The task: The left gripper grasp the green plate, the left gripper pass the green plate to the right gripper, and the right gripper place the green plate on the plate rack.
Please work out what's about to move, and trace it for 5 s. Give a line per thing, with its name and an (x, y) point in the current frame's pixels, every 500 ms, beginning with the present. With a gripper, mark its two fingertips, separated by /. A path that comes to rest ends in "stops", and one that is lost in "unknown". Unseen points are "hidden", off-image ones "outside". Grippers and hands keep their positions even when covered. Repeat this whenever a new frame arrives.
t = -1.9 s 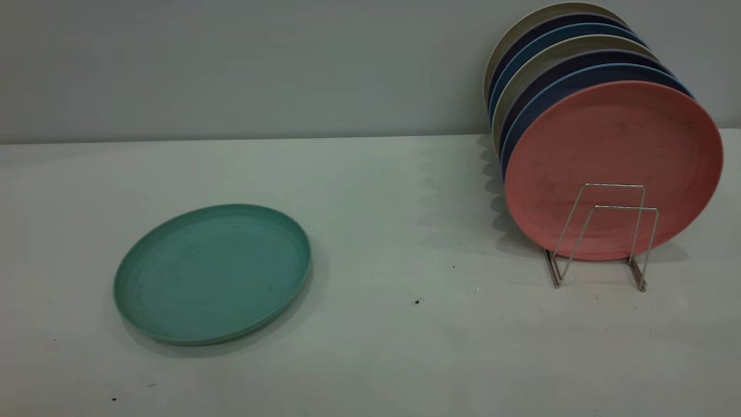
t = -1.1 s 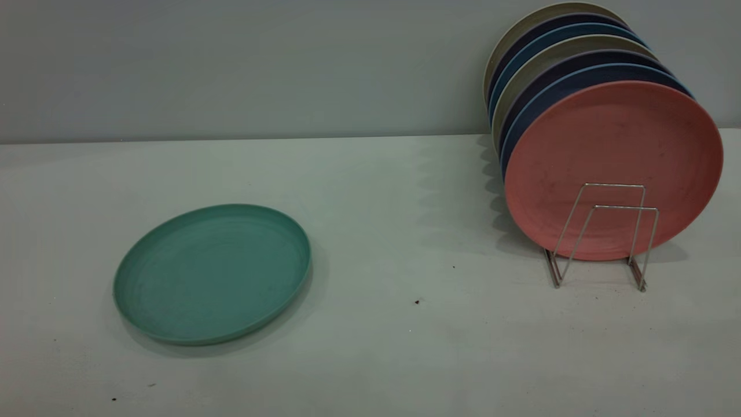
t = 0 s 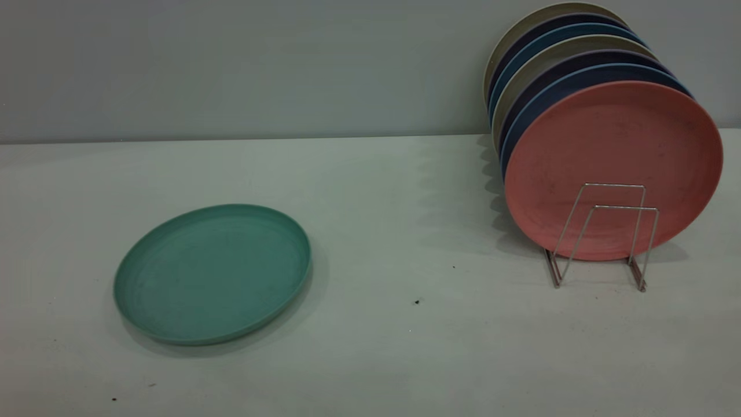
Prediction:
green plate: (213, 275) (213, 275) (213, 275) (213, 275) (213, 275) (212, 275) (202, 237) (297, 195) (390, 229) (442, 243) (463, 242)
robot's left gripper: outside outside (110, 166)/(142, 146) (49, 268)/(78, 242) (114, 302)/(139, 276) (127, 307)/(134, 301) (114, 256)/(115, 255) (209, 188)/(210, 188) (300, 214)/(301, 213) (351, 225)/(352, 225) (363, 209)/(366, 208)
robot's right gripper: outside outside outside outside outside outside outside (622, 155)/(661, 169) (551, 207)/(581, 224) (535, 227)/(558, 245) (550, 239)/(553, 241)

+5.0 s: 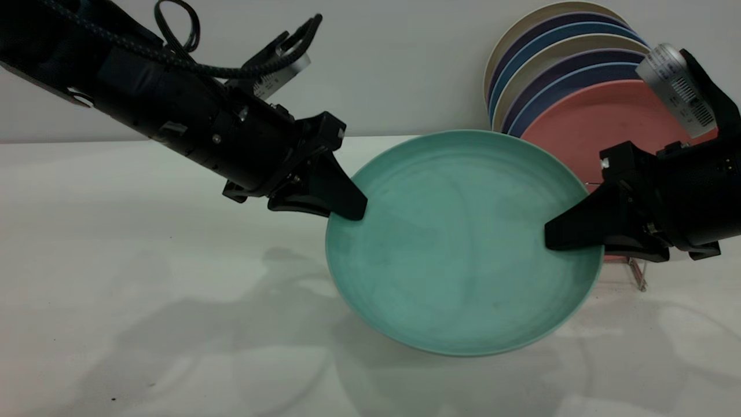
green plate: (464, 242) (454, 239) (538, 232) (603, 212) (619, 158) (636, 104) (636, 126) (630, 171) (626, 191) stops
robot's left gripper: (362, 210)/(364, 209) (355, 201)/(386, 169) (191, 148)/(210, 112) (39, 208)/(83, 198) (41, 205)/(85, 195) (41, 204)/(85, 195) (41, 204)/(85, 194) (41, 204)/(85, 194) (17, 196)/(62, 195) outside outside
robot's right gripper: (550, 239)/(553, 241) (543, 235)/(546, 237) (566, 221)/(569, 221) (676, 118)/(676, 114) (685, 25)/(685, 20) (680, 3)/outside (663, 56)/(663, 52) (653, 95)/(653, 85) (649, 109)/(657, 73) outside outside

